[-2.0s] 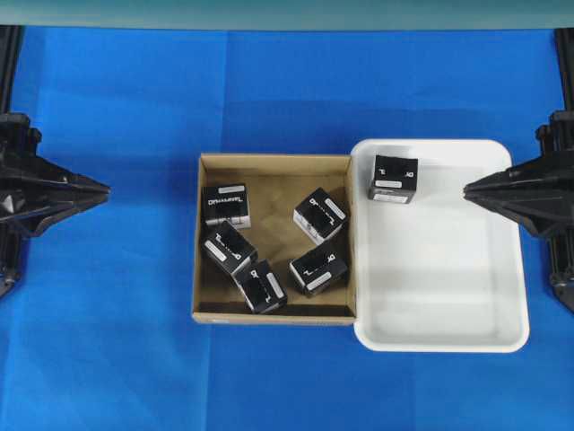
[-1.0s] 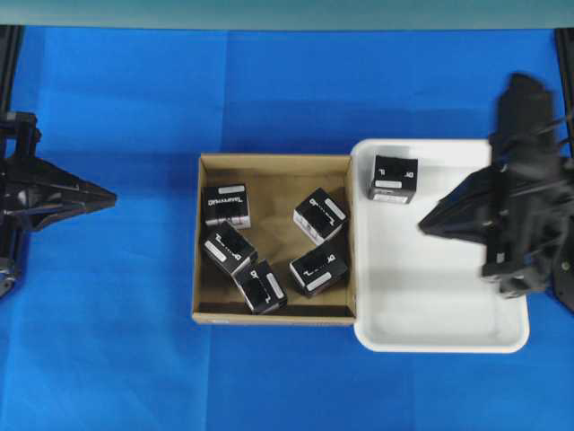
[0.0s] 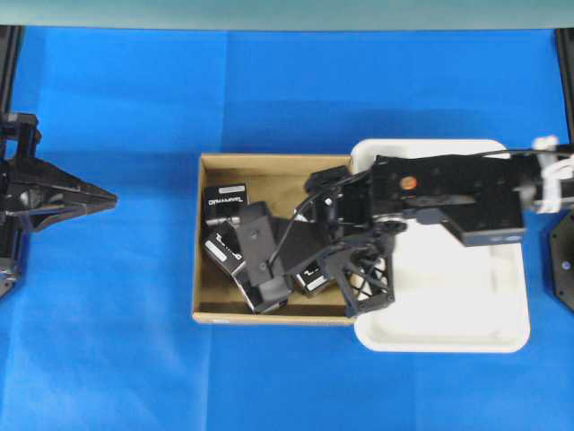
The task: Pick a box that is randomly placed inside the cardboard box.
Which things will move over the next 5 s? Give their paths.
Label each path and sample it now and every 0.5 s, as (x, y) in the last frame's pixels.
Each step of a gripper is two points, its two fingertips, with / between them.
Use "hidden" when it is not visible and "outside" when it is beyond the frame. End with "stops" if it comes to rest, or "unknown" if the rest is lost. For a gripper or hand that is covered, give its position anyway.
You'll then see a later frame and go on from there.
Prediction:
small black box: (318, 269) (318, 269) (318, 269) (318, 269) (318, 269) (313, 262) (387, 180) (469, 166) (452, 184) stops
robot's right gripper: (329, 269)/(326, 261) (328, 297)/(297, 240) (327, 299)/(296, 245) (330, 301)/(300, 248) (329, 299)/(301, 250) (315, 281)/(299, 245) (389, 200)/(387, 156) (475, 179)/(475, 139) (452, 203)/(450, 168) (449, 203)/(448, 169) (447, 211)/(447, 155)

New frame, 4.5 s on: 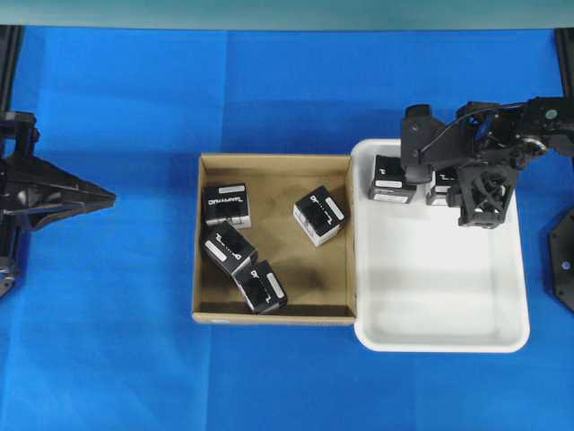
robot's left gripper: (110, 193)/(110, 193) (111, 194)/(111, 194) (111, 194)/(111, 194) (110, 193)/(110, 193) (110, 193)/(110, 193) (88, 194)/(88, 194) (83, 191)/(83, 191) (84, 190)/(84, 190) (84, 191)/(84, 191) (84, 190)/(84, 190) (78, 189)/(78, 189)
robot's right gripper: (449, 204)/(448, 169) (447, 211)/(447, 155) (441, 179)/(452, 119) (492, 173)/(505, 100) (524, 253)/(506, 167) (538, 266)/(515, 176) (550, 265)/(525, 174) (562, 263)/(536, 172) (557, 271)/(529, 184) (546, 275)/(523, 187) (537, 276)/(514, 190)

